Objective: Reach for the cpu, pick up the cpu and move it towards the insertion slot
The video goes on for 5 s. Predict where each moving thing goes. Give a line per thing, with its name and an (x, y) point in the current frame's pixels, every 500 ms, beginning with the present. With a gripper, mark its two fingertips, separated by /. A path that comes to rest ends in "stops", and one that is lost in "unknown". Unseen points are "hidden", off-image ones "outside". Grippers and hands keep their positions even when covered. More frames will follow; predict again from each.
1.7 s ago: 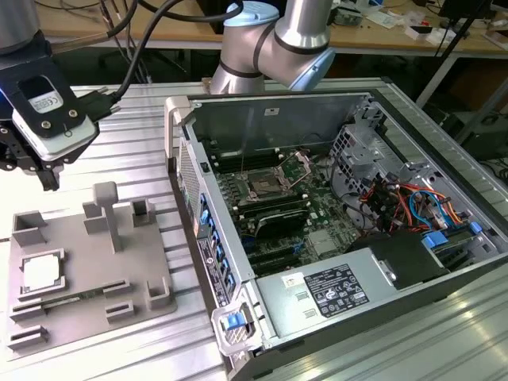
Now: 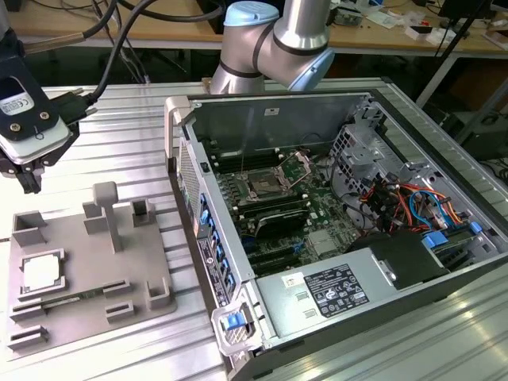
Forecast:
gripper: (39, 192)/(38, 193) (38, 193)/(38, 193) (36, 193)/(36, 193) (32, 194)/(31, 194) (30, 195)/(29, 195) (30, 195)/(28, 195) (42, 193)/(16, 197) (47, 192)/(2, 199) (46, 198)/outside stops

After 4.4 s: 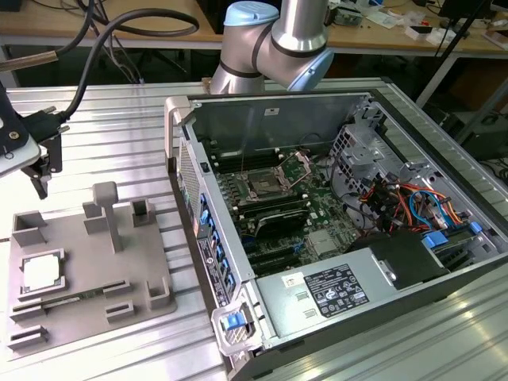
gripper: (46, 198)/outside (46, 198)/outside (46, 200)/outside (46, 201)/outside (46, 202)/outside (46, 203)/outside (47, 203)/outside (47, 204)/outside (48, 206)/outside stops

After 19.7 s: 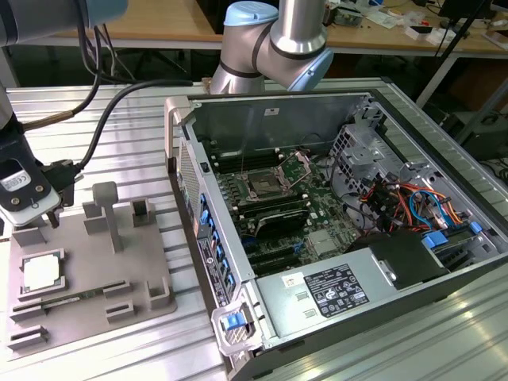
gripper: (58, 226)/(9, 235) (58, 227)/(9, 237) (59, 228)/(10, 237) (59, 228)/(10, 237) (59, 228)/(10, 238) (59, 229)/(10, 238) (59, 229)/(11, 239) (59, 229)/(11, 239) (59, 230)/(11, 239) (64, 246)/(17, 255) (66, 249)/(20, 259)

